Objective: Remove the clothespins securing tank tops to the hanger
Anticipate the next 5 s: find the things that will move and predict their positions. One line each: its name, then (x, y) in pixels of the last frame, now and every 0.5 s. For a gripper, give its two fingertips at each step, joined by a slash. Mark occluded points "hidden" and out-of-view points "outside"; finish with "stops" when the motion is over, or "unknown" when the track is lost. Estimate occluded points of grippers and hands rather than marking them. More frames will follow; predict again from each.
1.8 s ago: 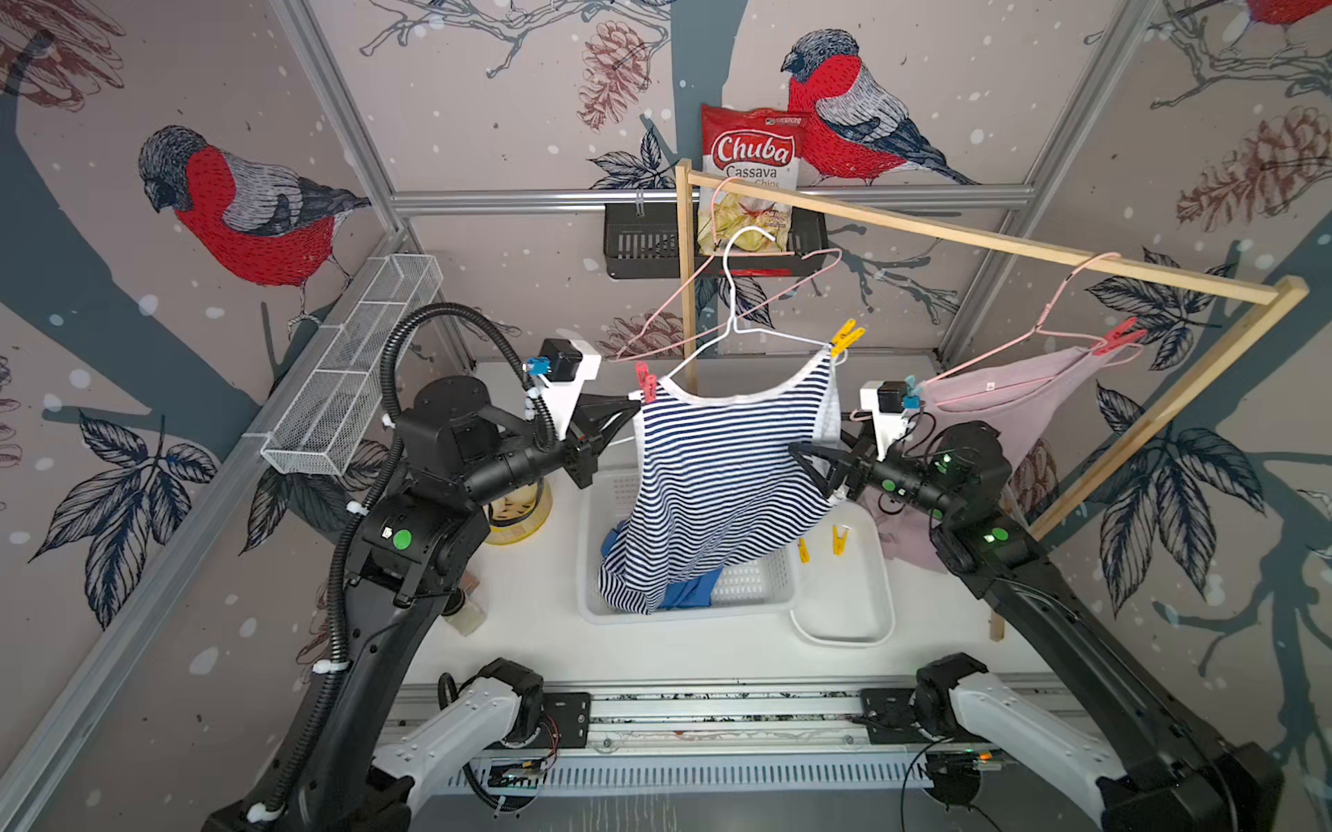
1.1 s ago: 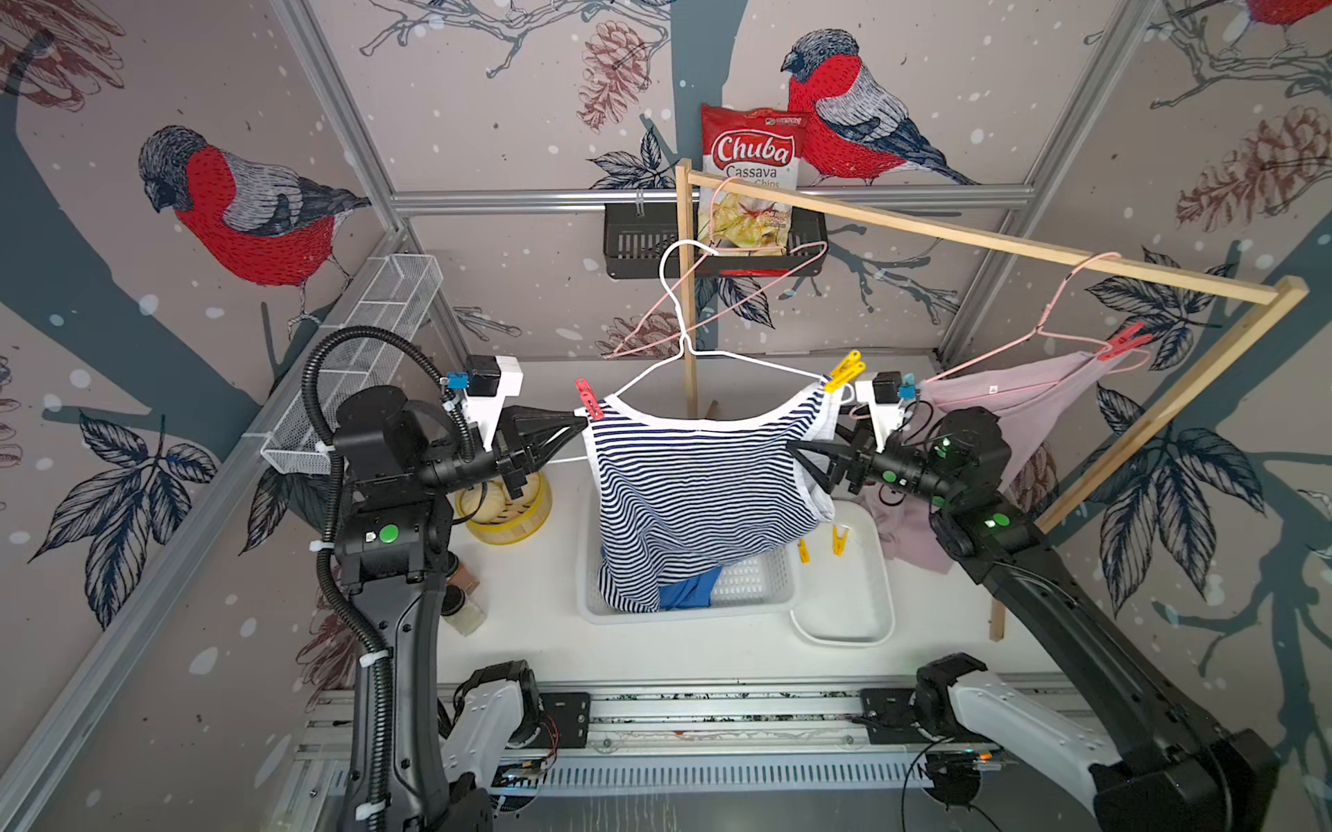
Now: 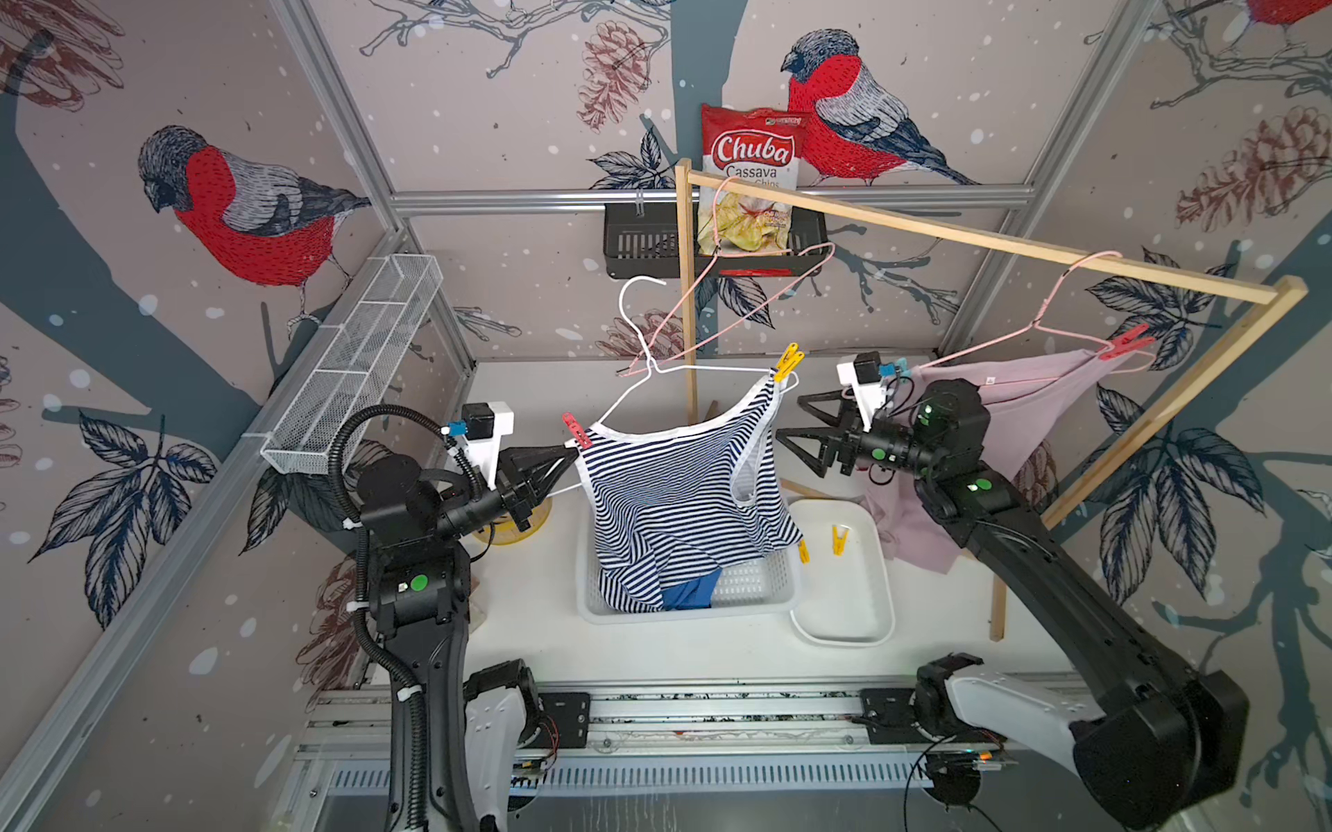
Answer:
white wire hanger: (666, 404) (671, 404) (679, 407) (691, 418) (699, 430) (707, 438) (712, 444) (713, 460) (718, 470) stops
navy striped tank top: (687, 501) (689, 503) (693, 506) (696, 513) (698, 519) (699, 522) (699, 526) (700, 536) stops
yellow clothespin: (789, 362) (806, 366) (823, 377) (837, 401) (842, 413) (850, 428) (853, 436) (855, 452) (858, 462) (851, 462) (847, 463)
red clothespin: (576, 433) (579, 434) (585, 438) (594, 447) (599, 454) (605, 458) (611, 463) (615, 480) stops
pink wire hanger: (724, 287) (731, 288) (731, 286) (726, 280) (724, 279) (729, 289) (720, 286) (716, 283) (737, 292) (746, 294) (752, 295)
pink tank top: (968, 449) (960, 451) (954, 449) (957, 443) (967, 454) (986, 457) (1001, 453) (1006, 453) (1002, 453) stops
robot's left gripper: (573, 449)/(575, 450) (573, 447)/(574, 449) (582, 454)/(584, 456) (590, 464)/(591, 466) (595, 471)/(595, 473) (601, 475)/(601, 477) (606, 481)/(606, 483) (609, 497)/(610, 499) stops
robot's right gripper: (778, 433)/(797, 402) (804, 394)/(824, 365) (817, 389)/(831, 356) (828, 399)/(834, 371) (836, 429)/(848, 385) (835, 460)/(856, 417) (838, 484)/(863, 437) (845, 484)/(865, 437) (855, 463)/(864, 439) (855, 457)/(861, 445) (857, 448)/(859, 445)

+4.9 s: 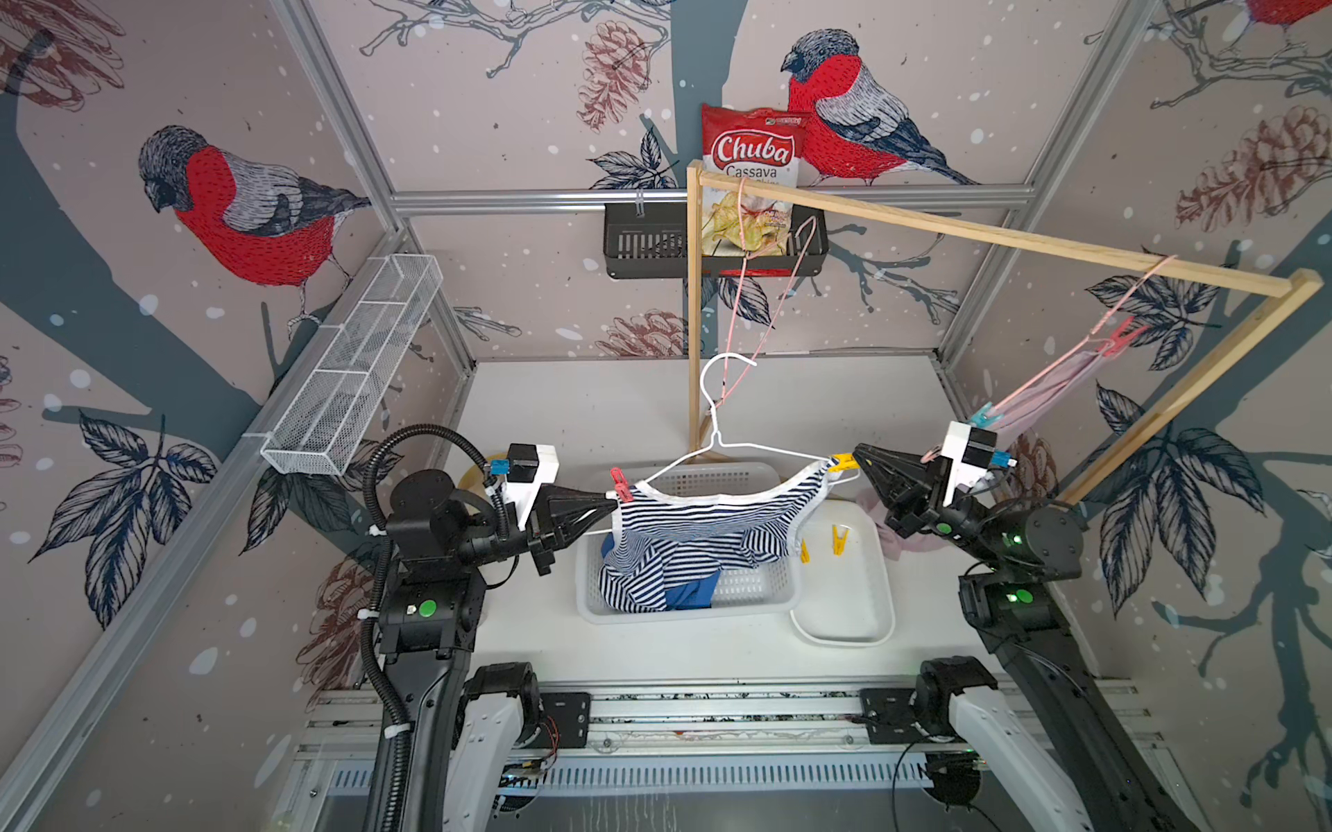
white wire hanger: (720, 468) (725, 471) (730, 475) (735, 478) (731, 464) (706, 410) (704, 406) (704, 405) (705, 409) stops
navy striped tank top: (701, 537) (703, 540) (703, 543) (704, 543) (706, 536) (699, 508) stops
yellow clothespin: (845, 462) (855, 470) (862, 479) (859, 487) (870, 481) (862, 501) (863, 506) (848, 512) (830, 525) (830, 542) (837, 549)
red clothespin: (620, 485) (625, 486) (629, 486) (634, 485) (633, 477) (618, 439) (618, 435) (617, 436) (615, 441) (614, 446) (614, 451)
pink wire hanger: (753, 295) (745, 295) (735, 295) (723, 295) (731, 295) (726, 295) (735, 295) (723, 290) (711, 286) (722, 288) (730, 291)
robot's left gripper: (614, 498)/(615, 500) (615, 499)/(616, 501) (623, 500)/(624, 502) (626, 498)/(626, 501) (627, 495)/(628, 497) (611, 454)/(612, 456) (612, 448)/(614, 449) (612, 450)/(614, 452) (611, 457)/(612, 459) stops
robot's right gripper: (856, 450)/(858, 447) (851, 458)/(865, 430) (853, 467)/(859, 451) (856, 467)/(857, 463) (884, 451)/(887, 448) (868, 479)/(870, 476) (881, 483)/(884, 480) (846, 496)/(848, 493) (823, 505)/(826, 502) (831, 522)/(834, 522) (841, 525)/(848, 525)

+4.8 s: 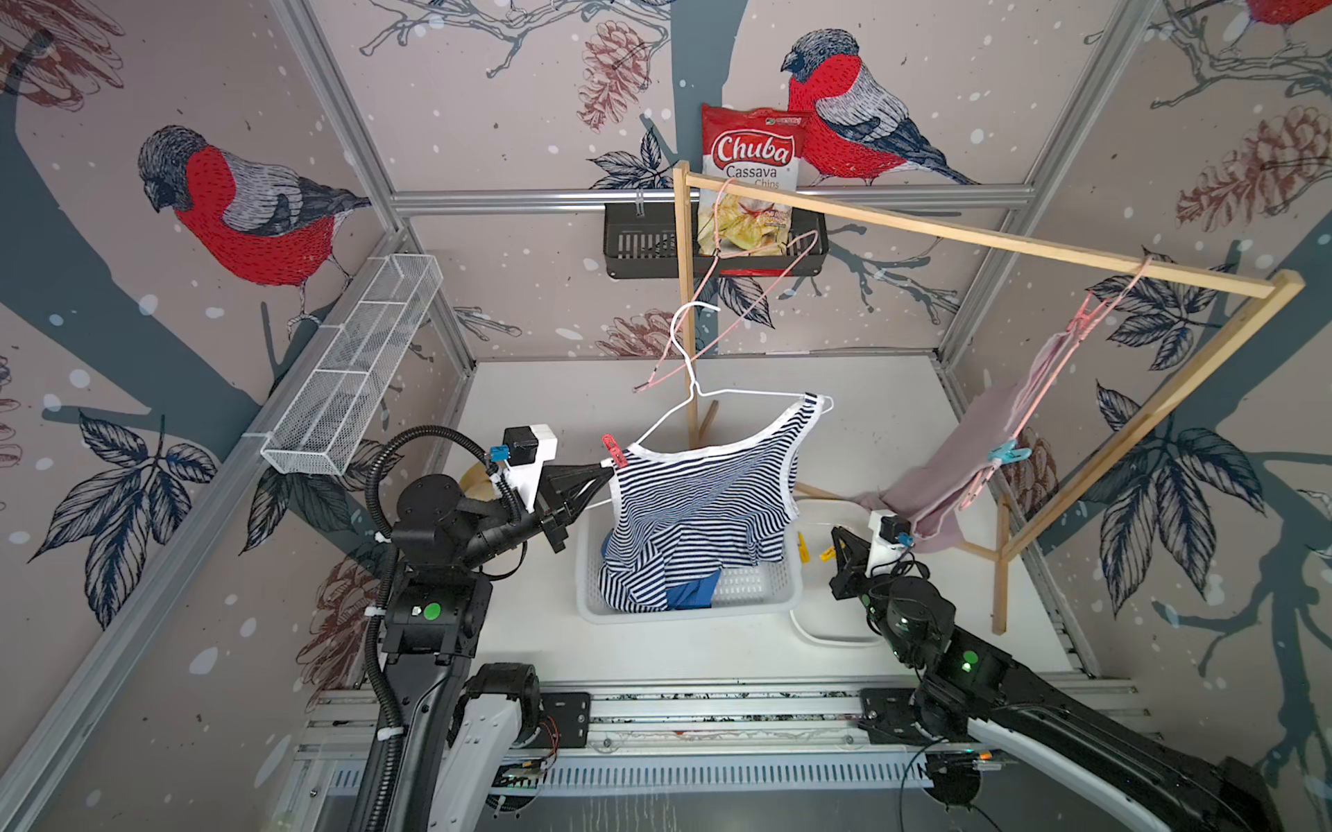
white wire hanger: (701, 416) (696, 416) (692, 415) (691, 413) (701, 411) (717, 411) (733, 410) (753, 439) (761, 453) stops
red clothespin: (614, 451) (613, 451) (610, 451) (605, 449) (615, 444) (633, 436) (652, 428) (674, 406) (674, 412) (660, 440) (647, 463)
robot's left gripper: (609, 467)/(611, 469) (608, 467)/(609, 469) (605, 467)/(606, 468) (602, 468)/(604, 470) (605, 442)/(606, 444) (643, 436)/(645, 438) (647, 442)/(648, 444) (632, 425)/(659, 469) (634, 409)/(664, 465) (613, 407)/(630, 457) (616, 423)/(636, 477)
robot's right gripper: (834, 531)/(838, 530) (825, 530)/(843, 532) (777, 535)/(806, 527) (761, 475)/(795, 454) (714, 395)/(755, 373) (725, 364)/(765, 347) (725, 371)/(740, 363) (744, 392)/(747, 389) (743, 425)/(744, 421) (730, 428)/(729, 424) (732, 436)/(731, 432)

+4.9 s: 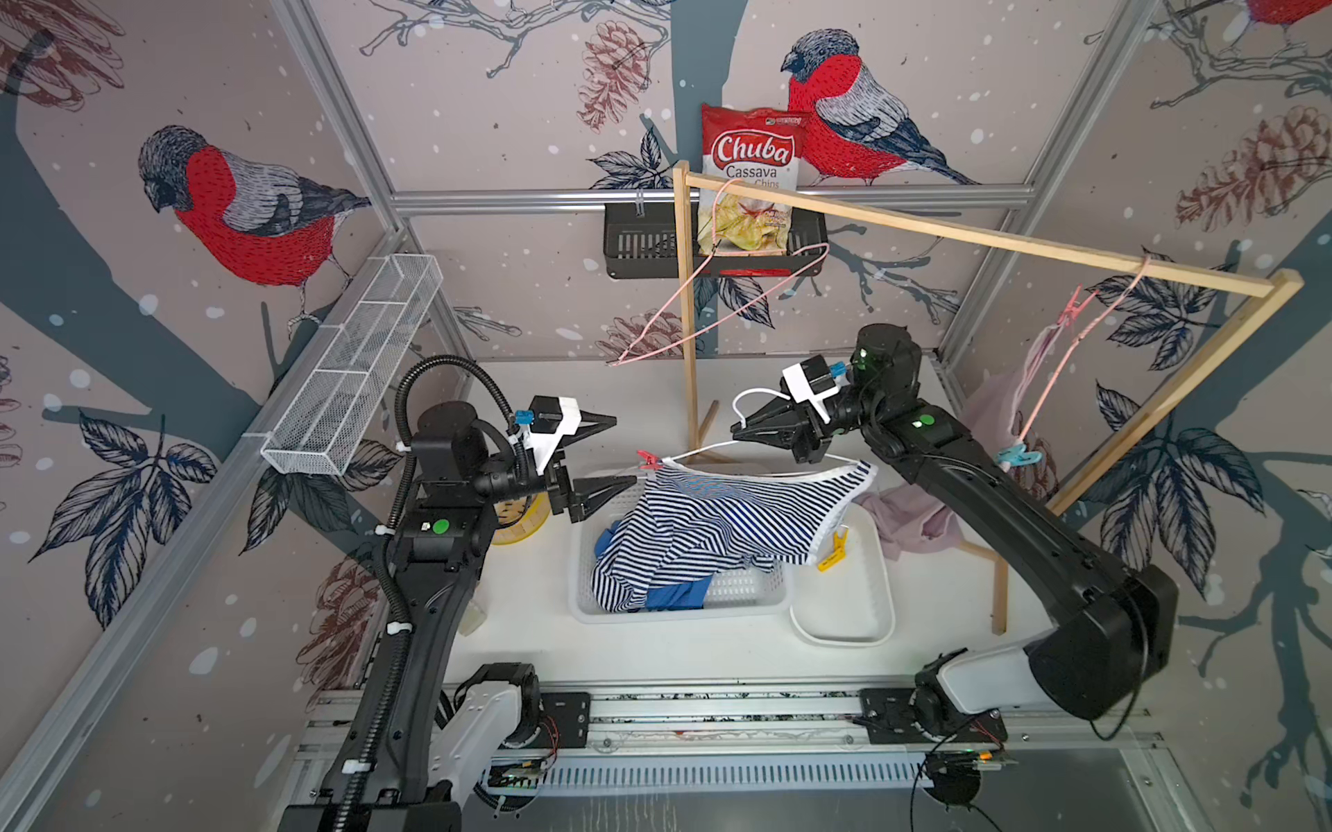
white wire hanger: (760, 453) (749, 449) (747, 445) (733, 468) (718, 491) (703, 514) (701, 519) stops
red clothespin: (649, 462) (639, 466) (633, 464) (618, 457) (604, 450) (589, 443) (609, 449) (629, 454) (647, 456) (661, 453) (675, 450)
robot's left gripper: (616, 422)/(633, 477) (626, 427)/(643, 469) (632, 445)/(641, 471) (635, 454)/(636, 458) (590, 425)/(593, 428) (582, 430)/(586, 433) (591, 435)/(595, 437) (607, 439)/(610, 442) (658, 447)/(660, 451) (685, 444)/(686, 448) (687, 443)/(688, 447)
robot's right gripper: (733, 437)/(732, 432) (725, 437)/(723, 432) (721, 431)/(719, 426) (715, 432)/(713, 428) (670, 461)/(668, 457) (654, 495)/(653, 492) (665, 503)/(666, 482) (686, 455)/(708, 433) (705, 461)/(711, 431) (696, 481)/(695, 443) (683, 483)/(682, 455)

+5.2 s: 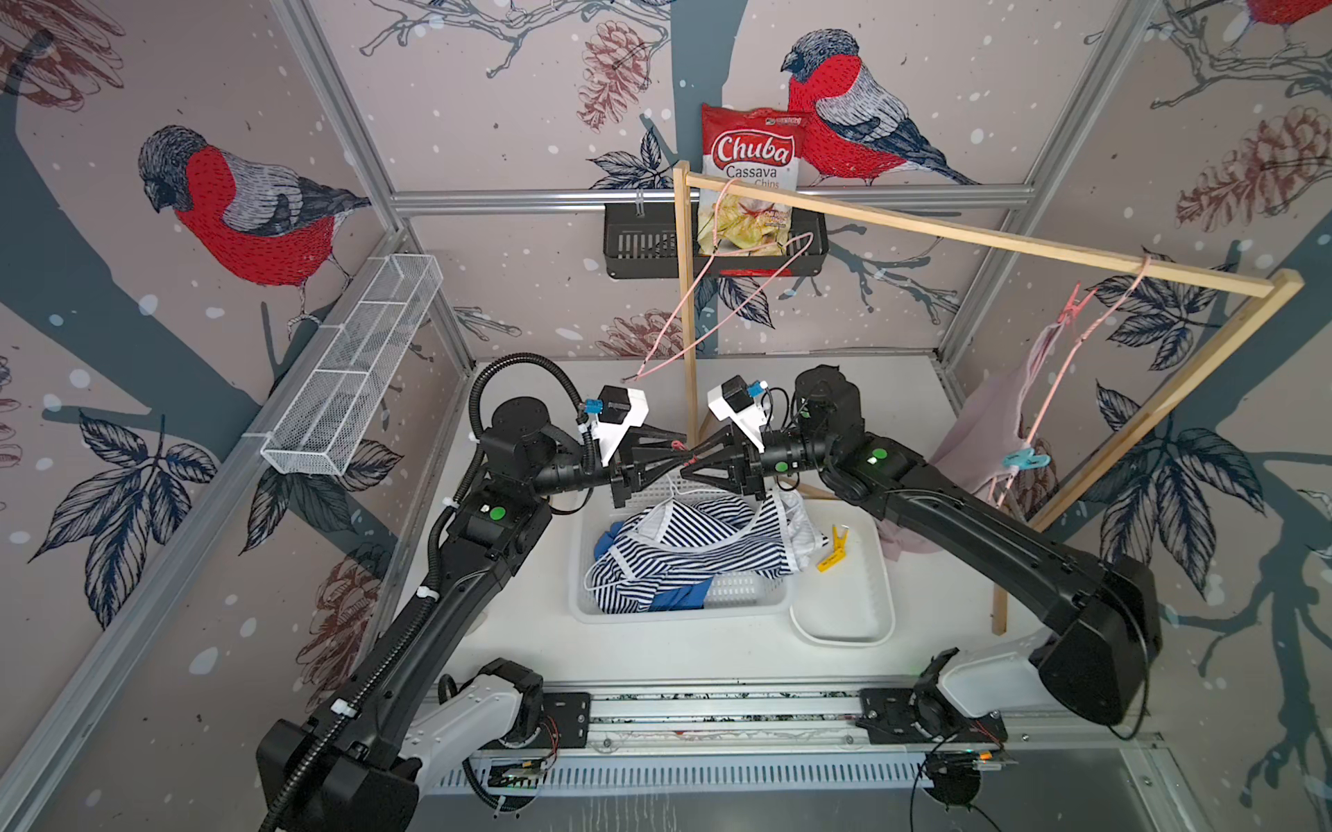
white wire hanger: (697, 526) (697, 526) (697, 526) (697, 526) (697, 526) (697, 526) (697, 526) (697, 526) (686, 506) (663, 481) (660, 467)
red clothespin: (681, 449) (683, 451) (743, 462) (843, 499) (841, 520) (839, 541) (824, 542) (808, 543) stops
robot's left gripper: (686, 438)/(690, 453) (676, 414)/(697, 474) (627, 425)/(668, 469) (620, 465)/(661, 479) (625, 497)/(663, 501) (632, 492)/(665, 494) (652, 479)/(670, 478) (670, 485)/(681, 484) (677, 468)/(680, 467) (654, 440)/(656, 440) (635, 430)/(637, 431)
robot's right gripper: (681, 474)/(681, 462) (683, 473)/(683, 466) (740, 481)/(745, 476) (830, 515)/(838, 515) (842, 551)/(850, 554) (833, 557)/(841, 561) (822, 545)/(842, 553) (828, 508)/(845, 514) (826, 493)/(839, 494) (780, 493)/(797, 486) (779, 476)/(805, 468)

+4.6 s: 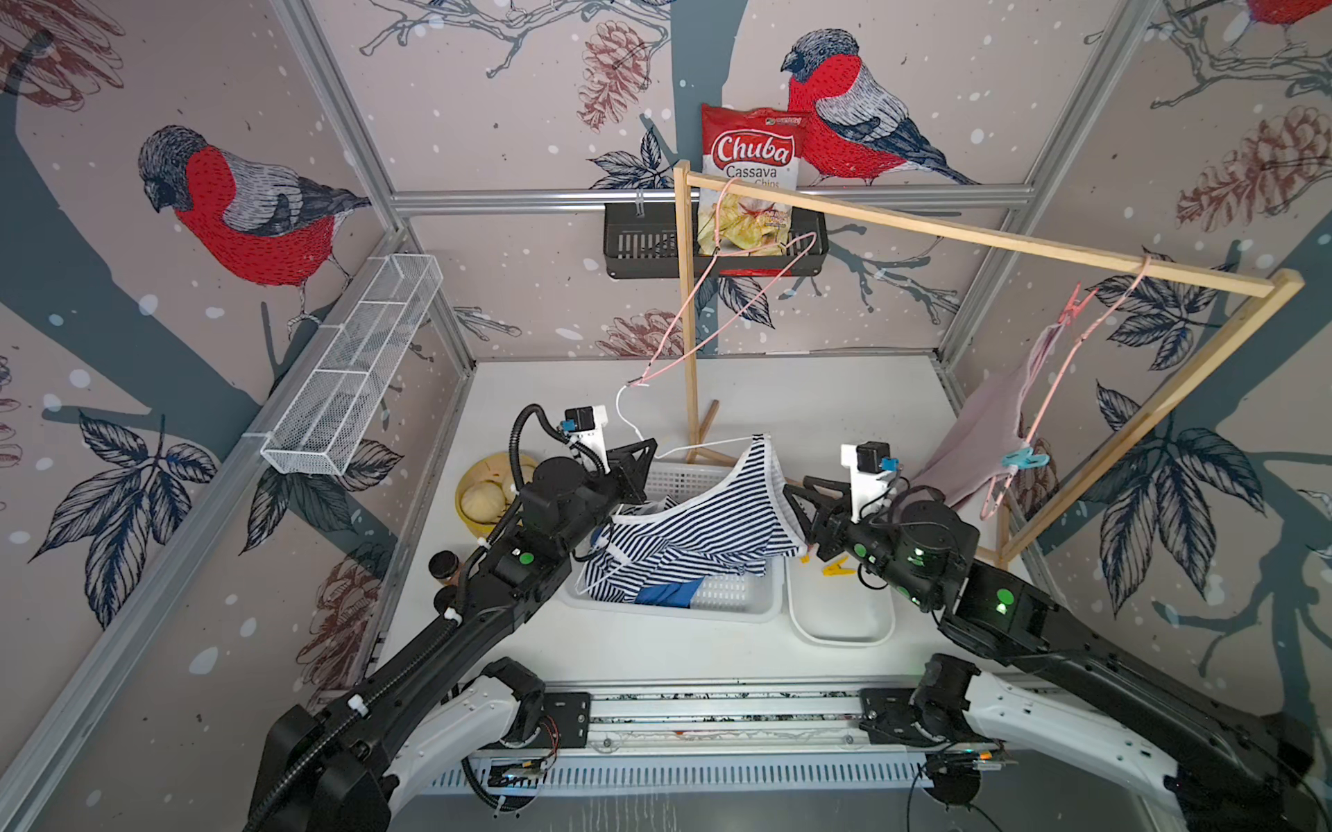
white wire hanger: (658, 476) (661, 465) (664, 456) (663, 456) (663, 454) (668, 449) (672, 443) (677, 436) stops
navy striped tank top: (699, 532) (698, 527) (697, 522) (697, 523) (695, 525) (684, 530) (673, 535) (662, 537) stops
robot's left gripper: (651, 443)/(653, 443) (635, 427)/(637, 427) (644, 425)/(646, 426) (644, 425)/(646, 426) (633, 430)/(635, 431) (648, 416)/(650, 418) (651, 409)/(654, 410) (662, 406)/(664, 407) stops
robot's right gripper: (785, 488)/(804, 480) (772, 469)/(802, 461) (766, 436)/(793, 428) (769, 431)/(774, 429) (811, 431)/(813, 431) (766, 497)/(775, 496) (773, 522)/(806, 512) (674, 521)/(714, 480) (613, 538)/(645, 488) (625, 517)/(657, 474) (624, 524)/(625, 521)

